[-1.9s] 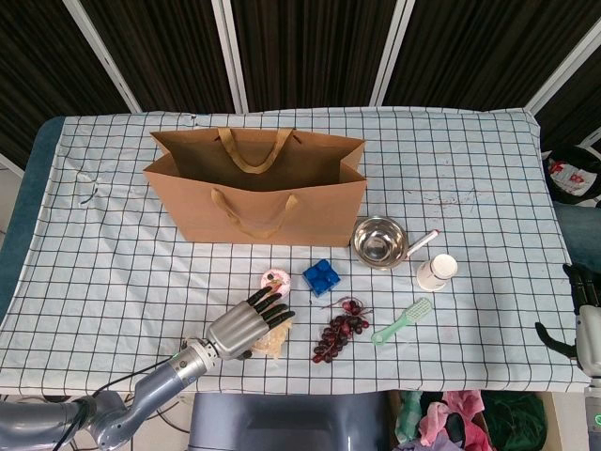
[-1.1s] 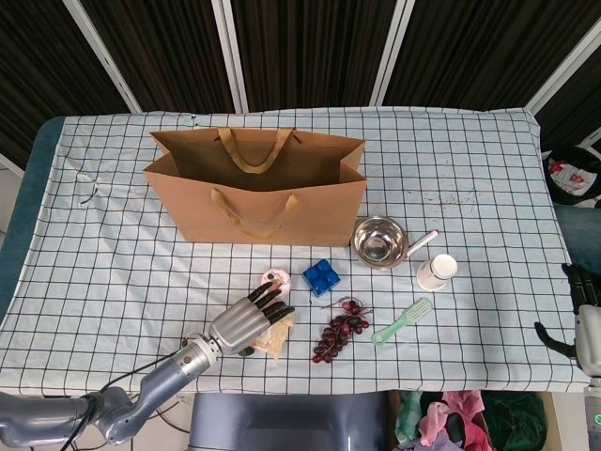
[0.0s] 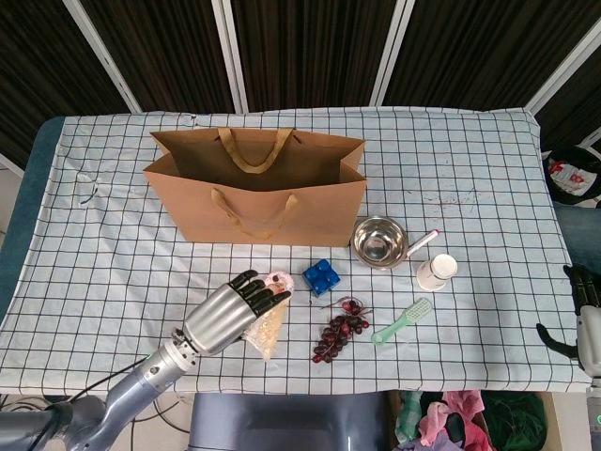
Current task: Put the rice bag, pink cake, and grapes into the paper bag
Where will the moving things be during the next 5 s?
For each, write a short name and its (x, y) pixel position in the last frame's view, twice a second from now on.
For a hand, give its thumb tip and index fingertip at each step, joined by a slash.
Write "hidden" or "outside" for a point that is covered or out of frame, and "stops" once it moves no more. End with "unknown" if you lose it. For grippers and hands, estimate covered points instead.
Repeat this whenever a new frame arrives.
clear bag of rice: (263, 324) (217, 233) (226, 171) (244, 147) (266, 181) (269, 203) stops
left robot hand: (250, 334)/(290, 293) (198, 264)/(240, 200) (216, 200)/(244, 135) (237, 167)/(257, 102) (241, 180)/(259, 109) (202, 231)/(218, 158) (189, 311)/(210, 254) (244, 312)/(270, 260) (279, 301)/(304, 256) (277, 298)/(301, 256) (278, 295)/(298, 260)
right robot hand: (538, 325)/(564, 266) (542, 325)/(569, 267) (554, 323)/(584, 266) (563, 322)/(595, 266) stops

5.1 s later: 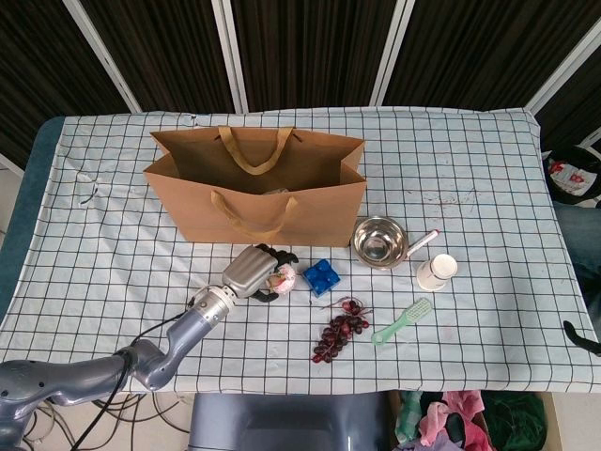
pink cake: (282, 279) (300, 289) (303, 243) (280, 163) (271, 185) hidden hidden hidden hidden hidden hidden
left robot hand: (278, 294)/(298, 261) (295, 307)/(320, 272) (300, 265)/(323, 222) (286, 189)/(296, 139) (273, 183)/(283, 115) (226, 198)/(235, 122) (113, 260)/(114, 190) (63, 315)/(48, 247) (67, 317)/(51, 251) (65, 315)/(47, 248) (66, 314)/(47, 247)
right robot hand: (565, 322)/(599, 266) (568, 321)/(599, 266) (567, 322)/(599, 266) (567, 323)/(599, 267) (567, 321)/(599, 266) (560, 320)/(590, 264) (520, 321)/(535, 264) (441, 335)/(421, 281) (387, 362)/(344, 319) (364, 354)/(325, 315) (354, 351)/(320, 319)

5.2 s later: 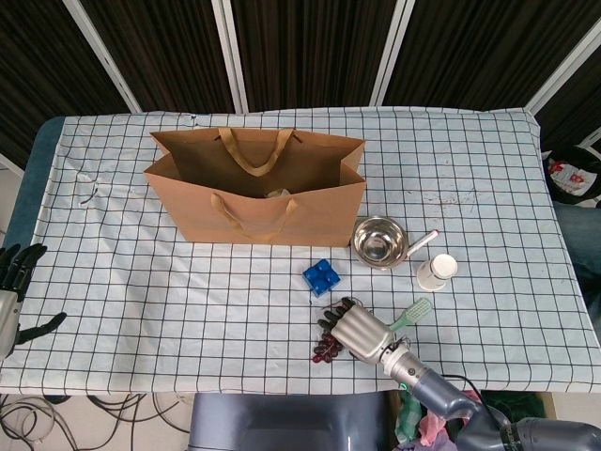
bunch of red grapes: (340, 332) (337, 332) (343, 328) (351, 323) (354, 295) (352, 256) (314, 210) (274, 157) (274, 156) (277, 187) (274, 191)
left robot hand: (66, 314)/(47, 247) (67, 315)/(49, 248) (68, 317)/(53, 251) (68, 317)/(53, 252) (69, 318)/(56, 253) (72, 320)/(62, 255) (72, 319)/(64, 254) (76, 318)/(69, 253) (77, 317)/(70, 253) (81, 310)/(74, 246) (70, 303)/(58, 238)
right robot hand: (350, 350)/(318, 321) (345, 343)/(321, 322) (348, 338)/(327, 319) (355, 334)/(336, 312) (359, 305)/(337, 277) (360, 265)/(334, 233) (320, 214)/(297, 186) (285, 163)/(265, 139) (285, 161)/(262, 131) (276, 167)/(254, 117) (322, 153)/(300, 102)

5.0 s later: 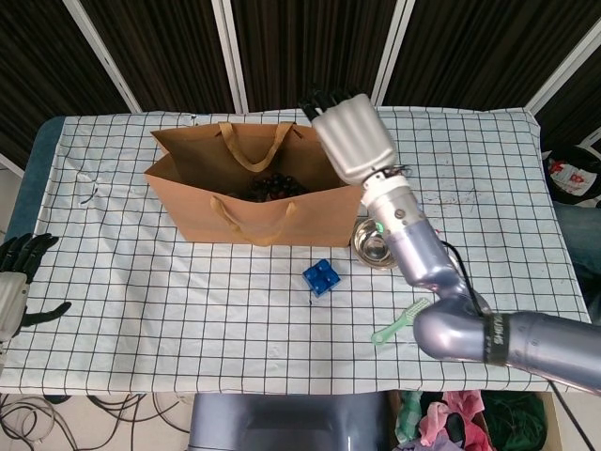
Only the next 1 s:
left robot hand: (70, 303)/(58, 238) (62, 309)/(45, 244) (56, 321)/(35, 254)
right robot hand: (322, 153)/(300, 102) (498, 245)/(488, 189) (520, 333)/(522, 279)

